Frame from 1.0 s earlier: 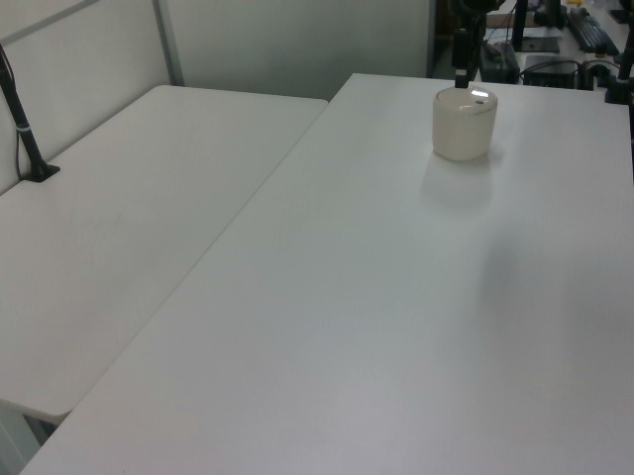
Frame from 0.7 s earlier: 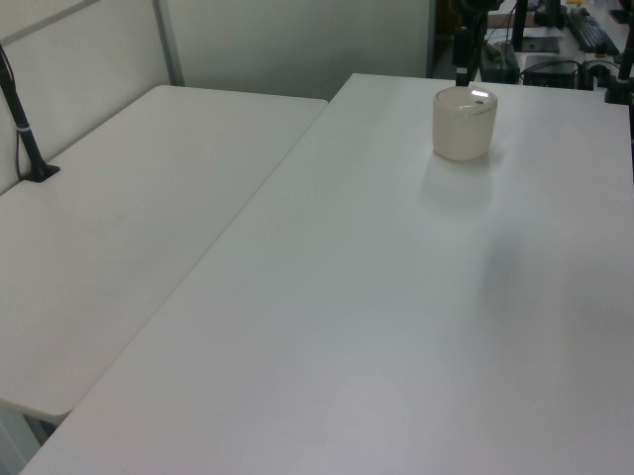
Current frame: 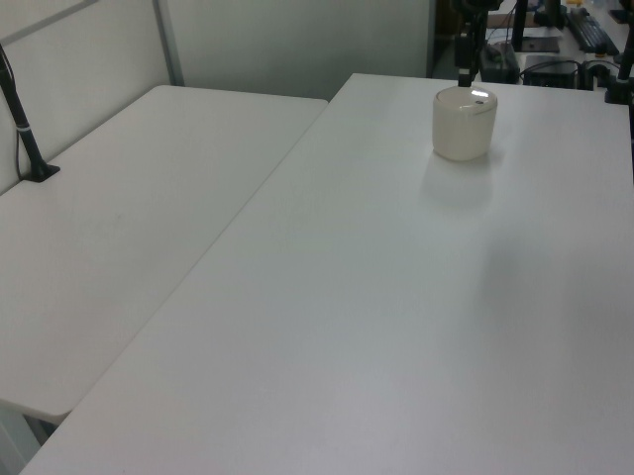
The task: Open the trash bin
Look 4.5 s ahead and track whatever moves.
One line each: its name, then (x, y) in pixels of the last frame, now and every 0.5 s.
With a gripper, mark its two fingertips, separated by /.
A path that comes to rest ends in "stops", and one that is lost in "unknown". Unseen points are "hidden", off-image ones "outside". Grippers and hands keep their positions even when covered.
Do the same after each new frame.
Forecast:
small cream trash bin lid: (463, 97) (463, 97) (463, 97) (463, 97) (463, 97) (463, 97) (463, 97) (454, 70) stops
gripper: (471, 74)/(464, 87) (470, 79)/(470, 79) (492, 58)/(492, 58) (484, 75)/(484, 75) (476, 100)/(475, 100) (475, 102)/(475, 102) (475, 101)/(475, 101) (468, 66)/(468, 66) (468, 51)/(468, 51) (472, 68)/(470, 73)

